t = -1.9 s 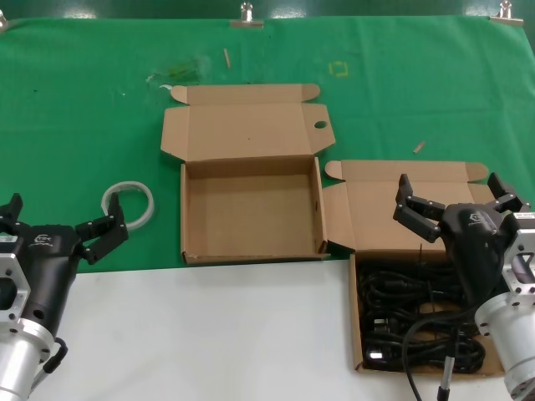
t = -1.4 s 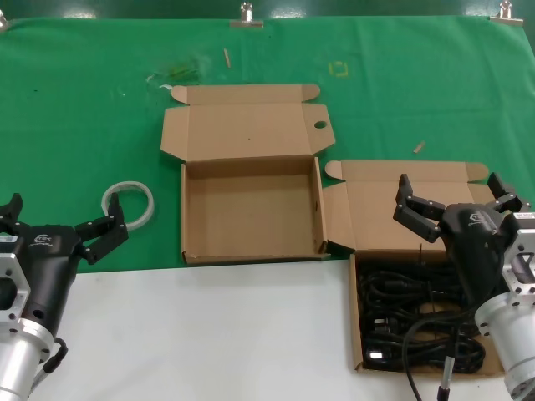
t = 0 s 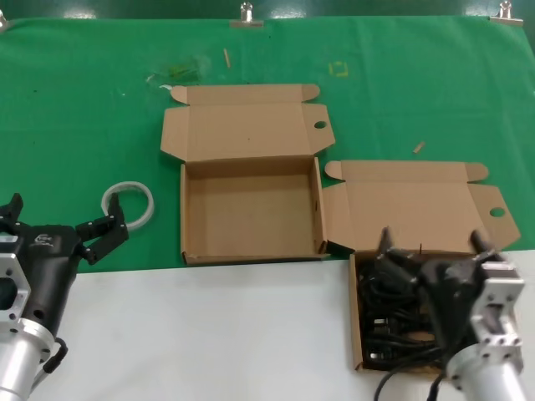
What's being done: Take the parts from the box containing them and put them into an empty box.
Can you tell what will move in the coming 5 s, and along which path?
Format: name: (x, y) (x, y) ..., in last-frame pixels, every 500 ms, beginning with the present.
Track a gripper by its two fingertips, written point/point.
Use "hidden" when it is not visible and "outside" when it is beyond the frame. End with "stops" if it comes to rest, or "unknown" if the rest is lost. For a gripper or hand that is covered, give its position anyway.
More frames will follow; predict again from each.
robot's right gripper: (385, 233)/(469, 236) (382, 279)/(468, 282) (423, 314)/(514, 314) (402, 298)/(492, 297) (404, 325)/(492, 316) (427, 329)/(514, 307) (445, 335)/(527, 300) (434, 314)/(509, 272) (418, 311)/(489, 270) (421, 300)/(493, 261) (415, 298)/(485, 259)

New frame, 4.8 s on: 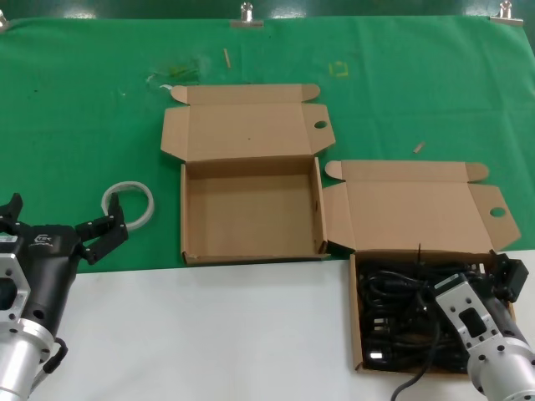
bundled black power cable: (429, 287) (428, 284) (427, 281) (428, 276) (434, 265) (441, 254) (440, 236) (437, 215) (355, 199) (272, 184) (216, 174)
robot's right gripper: (418, 295)/(489, 255) (410, 297)/(479, 258) (414, 291)/(478, 254) (418, 287)/(471, 258) (430, 282)/(462, 265) (443, 268)/(455, 261) (452, 263)/(461, 259) (439, 226)/(447, 222) (390, 185)/(398, 181) (252, 158)/(258, 153) (219, 189)/(225, 183)

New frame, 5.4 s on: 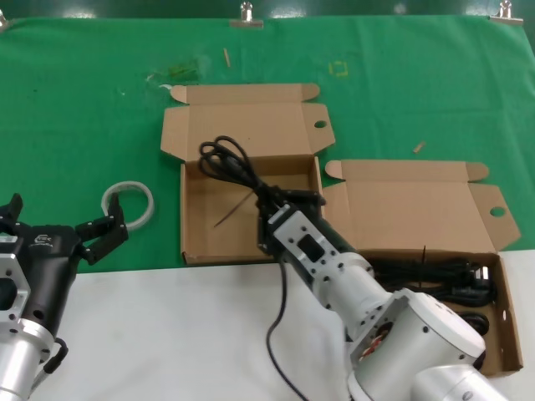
bundled black power cable: (252, 181) (266, 183) (268, 191) (272, 206) stops
robot's right gripper: (260, 194)/(266, 188) (274, 195)/(280, 189) (272, 194)/(281, 186) (289, 200)/(309, 185) (352, 218)/(407, 194) (362, 207)/(439, 184) (377, 193)/(463, 176) (390, 182)/(479, 172) (399, 177)/(487, 172) (405, 178)/(490, 177) (405, 178)/(490, 177)

